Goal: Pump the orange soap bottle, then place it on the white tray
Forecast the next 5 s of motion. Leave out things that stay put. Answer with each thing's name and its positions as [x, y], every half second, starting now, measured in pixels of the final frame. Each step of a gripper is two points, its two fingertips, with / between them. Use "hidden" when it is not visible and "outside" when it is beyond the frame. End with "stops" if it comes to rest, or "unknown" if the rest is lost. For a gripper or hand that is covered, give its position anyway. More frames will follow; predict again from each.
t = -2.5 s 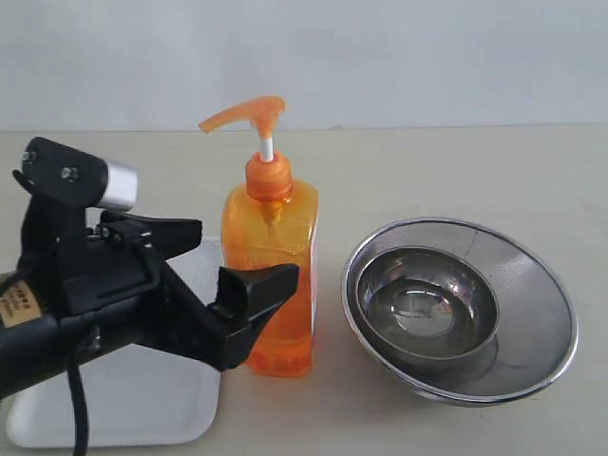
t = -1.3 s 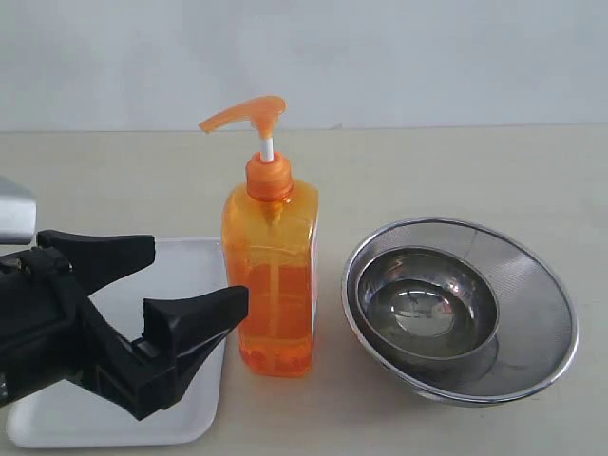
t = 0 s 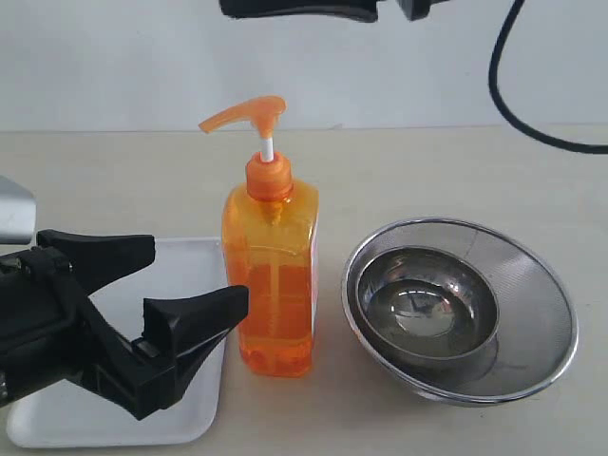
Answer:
robot's right gripper: outside [175, 62]/[175, 62] [170, 71]/[170, 71] [148, 83]/[148, 83] [261, 136]/[261, 136] [386, 61]/[386, 61] [388, 59]/[388, 59] [402, 70]/[402, 70] [387, 80]/[387, 80] [372, 173]/[372, 173] [318, 127]/[318, 127]

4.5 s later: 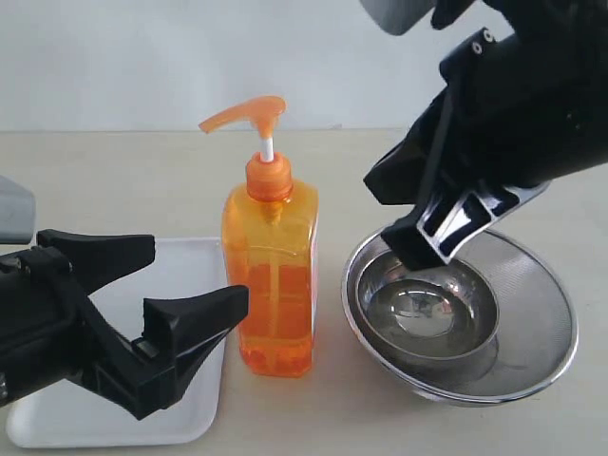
robot's left gripper: [155, 246]/[238, 295] [155, 246]/[238, 295] [155, 246]/[238, 295] [155, 246]/[238, 295] [155, 246]/[238, 295] [155, 246]/[238, 295] [155, 246]/[238, 295] [154, 235]/[238, 283] [154, 235]/[238, 283] [174, 257]/[256, 313] [177, 303]/[255, 365]
robot's right gripper: [372, 173]/[372, 173] [318, 127]/[318, 127] [292, 92]/[292, 92] [209, 163]/[209, 163] [200, 133]/[200, 133] [196, 106]/[196, 106] [196, 126]/[196, 126] [178, 157]/[178, 157] [298, 216]/[298, 216] [346, 200]/[346, 200] [345, 205]/[345, 205]

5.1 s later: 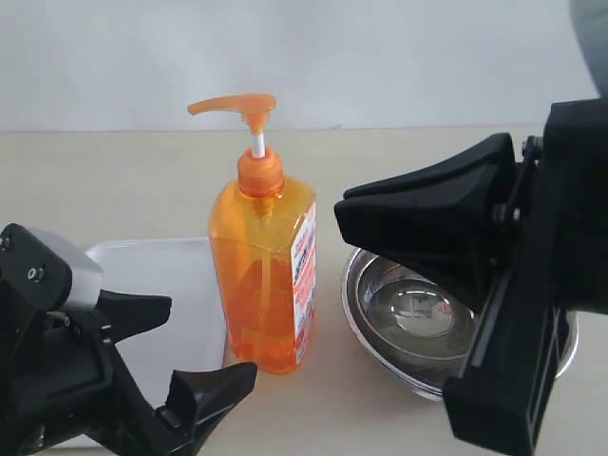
robot's left gripper: [172, 307]/[249, 370] [185, 284]/[261, 351] [205, 274]/[282, 334] [219, 254]/[298, 310] [218, 228]/[301, 272] [227, 217]/[311, 258] [235, 225]/[317, 262] [238, 219]/[321, 257] [243, 219]/[322, 257] [251, 223]/[313, 253] [252, 223]/[312, 252]
robot's right gripper: [345, 205]/[345, 205] [345, 203]/[345, 203] [345, 202]/[345, 202] [345, 200]/[345, 200] [345, 200]/[345, 200] [345, 200]/[345, 200] [345, 205]/[345, 205] [345, 206]/[345, 206] [345, 209]/[345, 209] [345, 207]/[345, 207] [224, 91]/[224, 91]

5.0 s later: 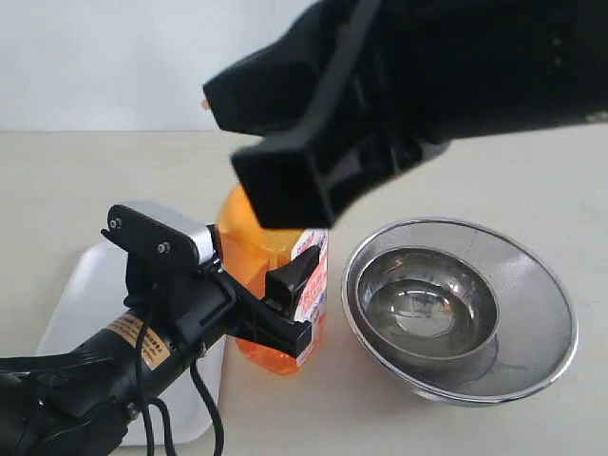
robot's right gripper: [224, 91]/[224, 91] [141, 95]/[141, 95] [159, 73]/[159, 73] [184, 106]/[184, 106] [218, 82]/[218, 82] [259, 70]/[259, 70] [296, 90]/[296, 90] [290, 78]/[290, 78] [294, 85]/[294, 85] [289, 104]/[289, 104] [295, 80]/[295, 80]

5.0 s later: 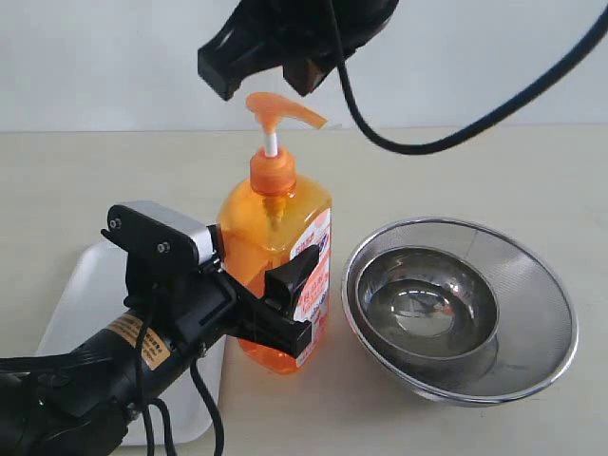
orange soap pump bottle: [276, 255] [278, 251] [281, 248] [286, 244] [274, 237] [264, 219] [266, 207] [256, 223] [260, 226] [256, 230] [256, 231]
robot's left gripper: [252, 224]/[311, 252] [252, 218]/[310, 254] [259, 216]/[315, 260] [273, 210]/[328, 255] [262, 206]/[318, 248] [214, 194]/[277, 215] [232, 177]/[302, 193] [224, 202]/[292, 213] [227, 203]/[295, 214] [224, 198]/[303, 213] [216, 187]/[316, 206]
robot's right gripper: [295, 80]/[295, 80] [435, 35]/[435, 35] [474, 110]/[474, 110] [481, 104]/[481, 104] [475, 102]/[475, 102] [475, 102]/[475, 102] [478, 103]/[478, 103] [479, 104]/[479, 104] [475, 102]/[475, 102] [477, 105]/[477, 105] [477, 107]/[477, 107]

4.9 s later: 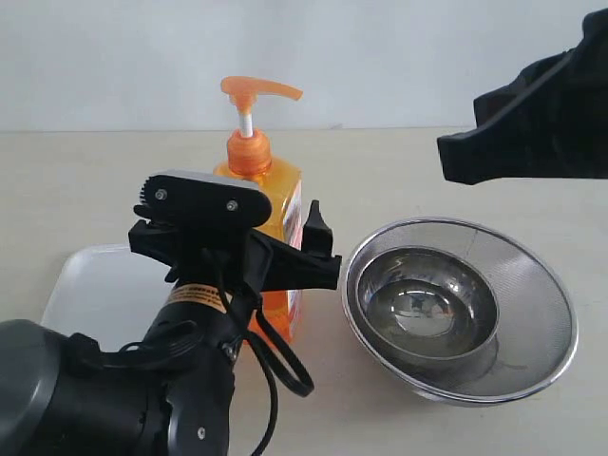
orange soap pump bottle: [256, 231] [258, 232] [258, 233] [258, 233] [260, 231] [262, 228] [269, 221] [282, 217] [294, 219] [304, 226] [304, 226]
robot's left gripper: [210, 191]/[310, 209] [230, 215]/[323, 236] [228, 213]/[322, 234] [220, 211]/[314, 230] [209, 206]/[302, 220] [224, 201]/[313, 218] [250, 197]/[314, 214] [256, 180]/[319, 208] [267, 185]/[326, 220] [277, 193]/[330, 236] [276, 194]/[329, 237]
robot's right gripper: [478, 106]/[478, 106] [476, 108]/[476, 108] [474, 107]/[474, 107] [471, 109]/[471, 109] [467, 108]/[467, 108] [466, 108]/[466, 108] [466, 108]/[466, 108] [474, 112]/[474, 112] [484, 93]/[484, 93] [475, 76]/[475, 76] [425, 85]/[425, 85]

